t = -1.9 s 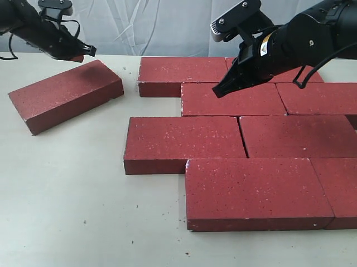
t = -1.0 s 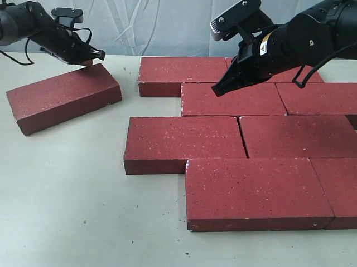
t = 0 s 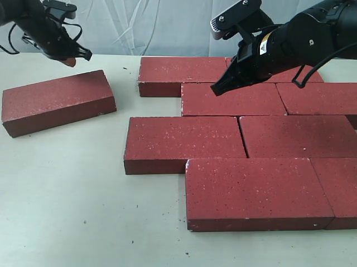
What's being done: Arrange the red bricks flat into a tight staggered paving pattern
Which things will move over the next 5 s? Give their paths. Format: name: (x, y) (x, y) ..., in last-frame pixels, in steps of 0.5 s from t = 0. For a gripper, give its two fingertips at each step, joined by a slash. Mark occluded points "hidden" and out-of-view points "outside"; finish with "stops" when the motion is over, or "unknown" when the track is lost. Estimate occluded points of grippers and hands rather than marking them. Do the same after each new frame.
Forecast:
red brick: (59, 103) (58, 106) (61, 108) (62, 110) (62, 110) (62, 110) (64, 109) (71, 108) (78, 109) stops
robot's left gripper: (74, 63)/(74, 63) (77, 80)/(77, 80) (74, 58)/(74, 58) outside outside outside (10, 113)/(10, 113) (18, 110)/(18, 110) (31, 107)/(31, 107) (31, 105)/(31, 105) (22, 107)/(22, 107)
robot's right gripper: (233, 74)/(233, 74) (233, 73)/(233, 73) (233, 73)/(233, 73) (214, 78)/(214, 78) (163, 75)/(163, 75) (137, 91)/(137, 91) (123, 104)/(123, 104) (125, 102)/(125, 102) (142, 110)/(142, 110) (147, 120)/(147, 120) (153, 98)/(153, 98)

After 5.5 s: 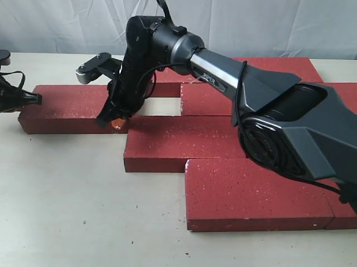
red brick: (78, 109) (78, 108) (78, 108) (82, 107) (86, 108) (95, 108) (106, 108) (121, 108) (129, 107) stops
robot's left gripper: (22, 107)/(22, 107) (22, 106)/(22, 106) (22, 106)/(22, 106) (32, 103)/(32, 103) (34, 103)/(34, 103) (43, 103)/(44, 103) (57, 101)/(57, 101) (73, 101)/(73, 101) (82, 98)/(82, 98) (82, 98)/(82, 98) (74, 98)/(74, 99)
robot's right gripper: (116, 126)/(116, 126) (116, 125)/(116, 125) (137, 98)/(137, 98) (138, 101)/(138, 101) (153, 103)/(153, 103) (163, 86)/(163, 86) (199, 96)/(199, 96) (235, 84)/(235, 84) (237, 80)/(237, 80) stops

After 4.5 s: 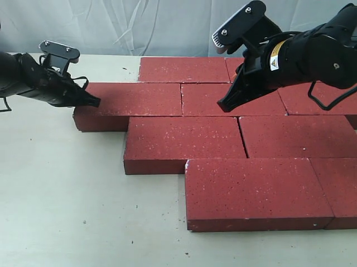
robot's left gripper: (82, 98)/(82, 98) (74, 98)/(74, 99) (101, 130)/(101, 130) (125, 143)/(125, 143) (122, 147)/(122, 147) (119, 105)/(120, 105) (67, 89)/(67, 89) (38, 69)/(38, 69) (22, 52)/(22, 52) (5, 70)/(6, 71) outside
robot's right gripper: (237, 80)/(237, 80) (237, 80)/(237, 80) (237, 80)/(237, 80) (237, 80)/(237, 80) (237, 80)/(237, 80) (232, 70)/(232, 70) (293, 73)/(293, 73) outside outside outside outside

